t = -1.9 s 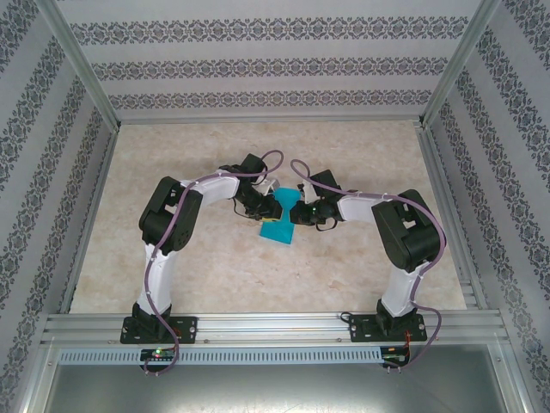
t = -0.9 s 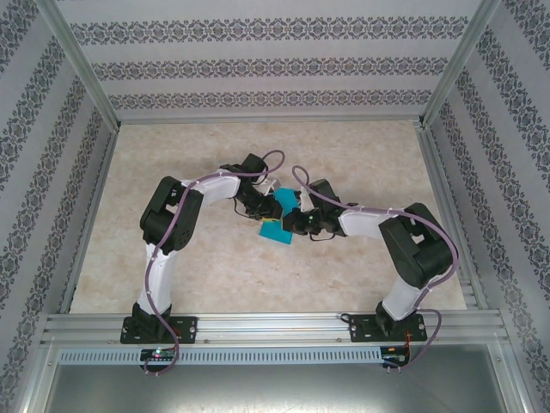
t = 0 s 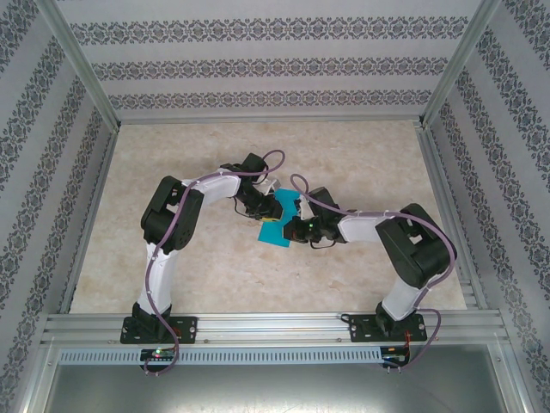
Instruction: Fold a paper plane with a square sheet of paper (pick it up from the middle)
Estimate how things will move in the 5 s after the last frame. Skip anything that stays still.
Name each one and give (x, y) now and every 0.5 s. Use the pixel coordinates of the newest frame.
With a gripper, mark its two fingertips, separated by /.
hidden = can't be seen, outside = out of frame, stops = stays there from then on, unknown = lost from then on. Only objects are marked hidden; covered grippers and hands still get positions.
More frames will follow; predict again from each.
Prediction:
robot's left gripper: (274, 220)/(280, 220) (274, 221)/(280, 220) (274, 220)/(280, 220) (274, 220)/(280, 220) (274, 220)/(280, 220) (274, 220)/(280, 220) (274, 220)/(280, 219) (268, 210)/(273, 209) (262, 201)/(268, 200) (276, 213)/(282, 211) (281, 227)/(286, 225)

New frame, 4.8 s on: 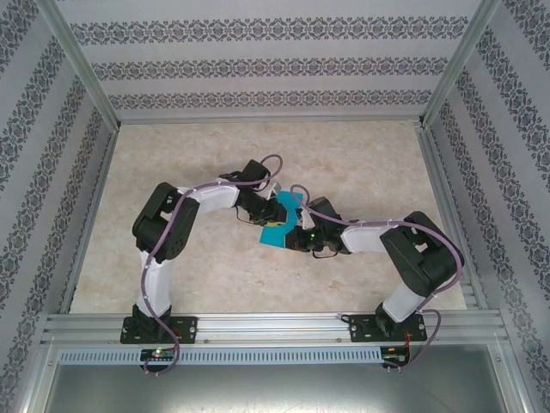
teal paper sheet: (282, 220) (283, 220) (284, 218) (284, 218) (282, 215) (282, 214) (282, 213) (281, 213) (278, 208) (275, 202) (272, 202)
robot's left gripper: (280, 224)/(286, 223) (281, 226)/(287, 225) (282, 223)/(287, 223) (281, 223)/(287, 223) (279, 221)/(285, 220) (281, 215)/(287, 214) (275, 206)/(283, 205) (258, 210)/(271, 207) (251, 209)/(264, 203) (256, 202)/(266, 193) (261, 196)/(268, 188)
robot's right gripper: (286, 244)/(286, 244) (288, 246)/(289, 246) (294, 250)/(294, 250) (287, 233)/(287, 233) (296, 243)/(296, 243) (301, 227)/(305, 229) (292, 217)/(299, 219) (280, 216)/(284, 218) (278, 216)/(278, 216) (274, 203)/(274, 203) (272, 199)/(272, 199)

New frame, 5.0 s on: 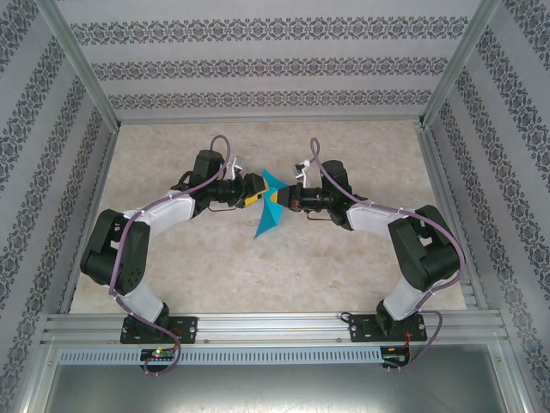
teal paper sheet: (272, 202) (272, 199) (273, 198) (274, 197) (276, 193) (280, 186) (281, 183) (276, 188) (275, 189) (287, 189) (302, 195)
robot's left gripper: (261, 196)/(269, 188) (265, 192)/(271, 186) (267, 190)/(271, 186) (270, 192)/(272, 190) (271, 189)/(272, 189) (272, 187)/(273, 186) (273, 188)/(274, 187) (269, 193)/(270, 192) (269, 192)/(270, 191) (266, 193)/(274, 186) (264, 192)/(275, 184)
robot's right gripper: (272, 199)/(272, 199) (272, 195)/(272, 195) (274, 195)/(274, 195) (274, 194)/(274, 194) (282, 197)/(285, 201) (281, 201)/(285, 211) (276, 196)/(278, 207) (277, 193)/(277, 203) (278, 196)/(278, 201) (285, 204)/(285, 204) (326, 216)/(326, 216)

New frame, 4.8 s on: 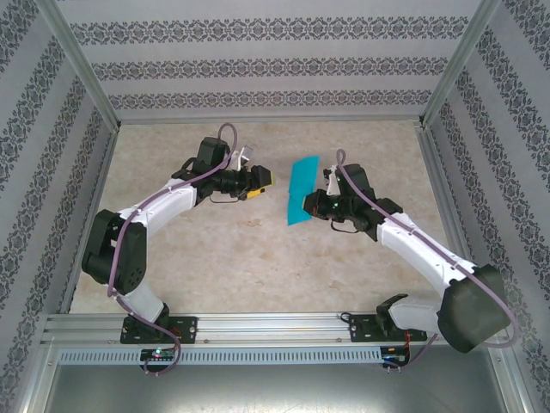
teal paper sheet: (302, 190) (301, 202) (301, 215) (301, 225) stops
robot's left gripper: (265, 190)/(275, 183) (258, 195)/(270, 188) (240, 200)/(253, 193) (238, 206)/(251, 199) (273, 218)/(283, 215) (290, 222)/(297, 221) (288, 226)/(294, 225) stops
robot's right gripper: (304, 205)/(304, 205) (340, 221)/(340, 221) (304, 230)/(311, 226) (283, 230)/(298, 227) (310, 233)/(325, 235) (312, 234)/(325, 239) (310, 236)/(323, 241) (307, 240)/(318, 244) (302, 239)/(312, 243) (303, 236)/(308, 239) (300, 235)/(302, 237)

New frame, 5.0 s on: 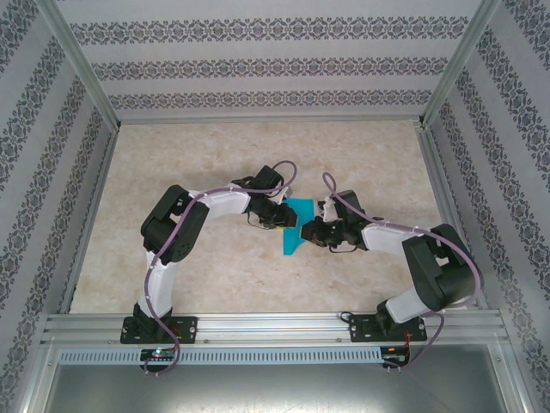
robot's left gripper: (288, 227)/(295, 227) (289, 228)/(295, 227) (287, 226)/(295, 225) (289, 212)/(296, 210) (287, 218)/(293, 217) stops
robot's right gripper: (300, 236)/(302, 237) (297, 231)/(299, 232) (295, 230)/(297, 231) (293, 230)/(295, 231) (292, 231)/(295, 232) (291, 230)/(294, 231) (290, 226)/(293, 227) stops

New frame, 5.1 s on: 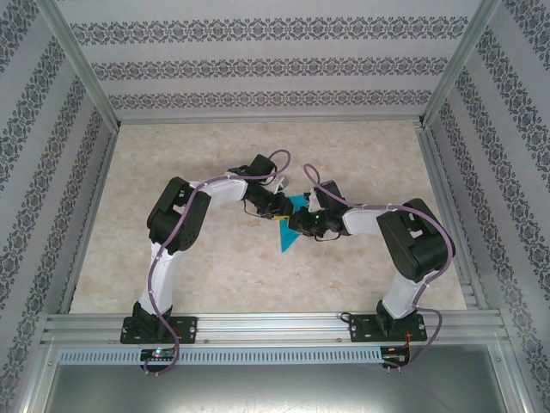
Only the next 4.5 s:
robot's left gripper: (287, 218)/(292, 217) (287, 218)/(292, 217) (286, 218)/(292, 217) (286, 217)/(292, 215) (275, 198)/(285, 196) (256, 227)/(266, 224) (273, 239)/(282, 237) (280, 243)/(288, 242) stops

